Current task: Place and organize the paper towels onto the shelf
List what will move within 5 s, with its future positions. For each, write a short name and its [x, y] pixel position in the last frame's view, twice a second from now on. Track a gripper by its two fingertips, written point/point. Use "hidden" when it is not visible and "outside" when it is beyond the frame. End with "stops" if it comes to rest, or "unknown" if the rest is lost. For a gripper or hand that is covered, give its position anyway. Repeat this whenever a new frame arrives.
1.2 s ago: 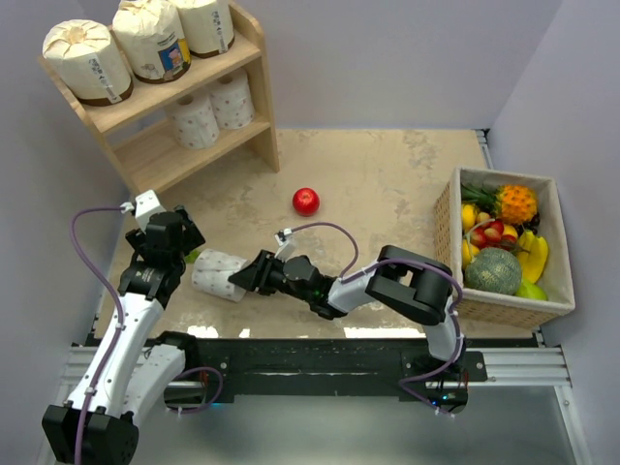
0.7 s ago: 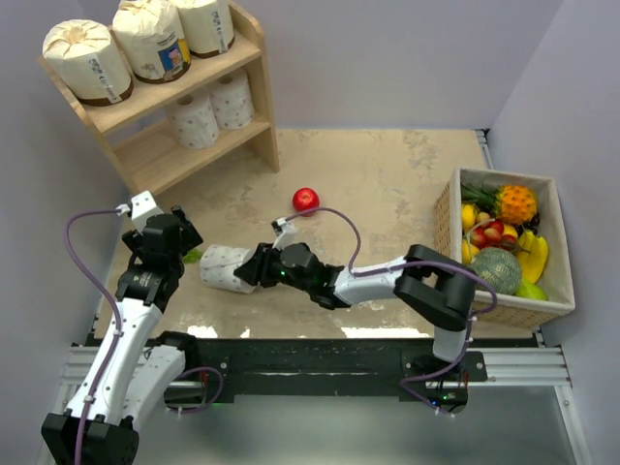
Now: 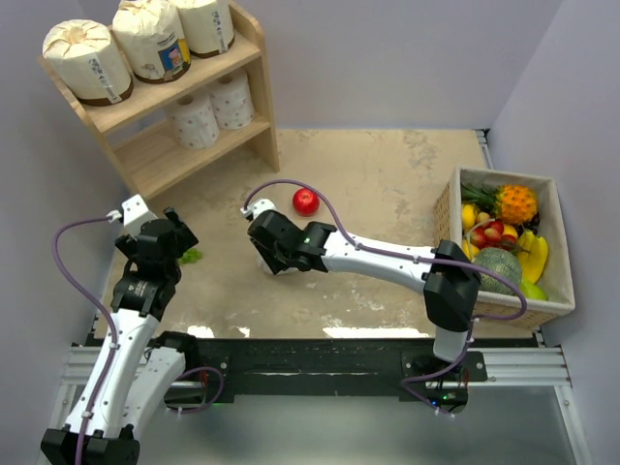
white dotted paper towel roll: [272, 252] [265, 258] [266, 256] [267, 256] [268, 257] [268, 257] [266, 252] [251, 220] [216, 182] [187, 158] [170, 150]
robot's left gripper: [151, 246]/[181, 228] [166, 239]/[197, 228] [206, 218]/[234, 218] [271, 238]/[296, 250] [270, 244]/[293, 256] [271, 247]/[291, 258] [271, 249]/[284, 256] [257, 214]/[269, 220] [224, 172]/[237, 177] [192, 148]/[206, 153] [176, 141]/[190, 145]
robot's right gripper: [274, 260]/[284, 251] [266, 256]/[285, 241] [315, 252]/[342, 237] [345, 244]/[376, 233] [350, 245]/[382, 235] [350, 245]/[382, 235] [352, 245]/[383, 235] [355, 244]/[387, 234] [349, 246]/[386, 235] stops

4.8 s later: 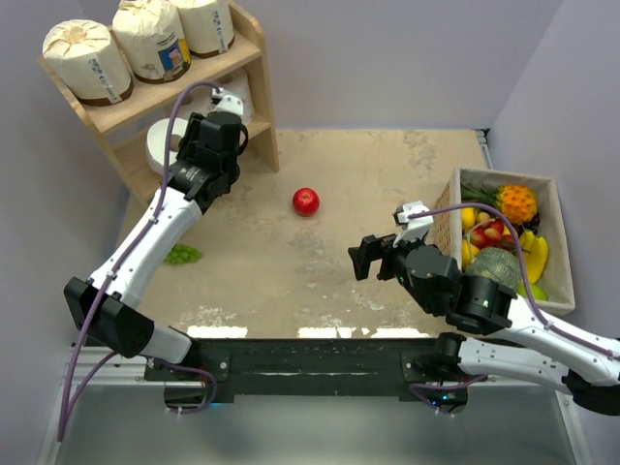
white dotted paper towel roll: [173, 151] [165, 148] [160, 152] [154, 152] [152, 152] [147, 149] [142, 146] stops
robot's left gripper: [182, 142]/[196, 146] [172, 140]/[186, 143] [168, 138]/[185, 143] [163, 132]/[184, 138] [187, 164]/[195, 167] [172, 158]/[179, 161] [164, 155]/[172, 158] [237, 162]/[260, 171] [239, 185]/[271, 204] [245, 183]/[275, 205] [247, 185]/[276, 207]
robot's right gripper: [350, 248]/[386, 237] [350, 249]/[387, 237] [353, 248]/[389, 236] [358, 247]/[395, 235] [357, 248]/[394, 236] [358, 248]/[395, 236] [358, 247]/[395, 236] [347, 247]/[385, 237] [334, 229]/[373, 226] [353, 204]/[394, 205] [352, 204]/[392, 204]

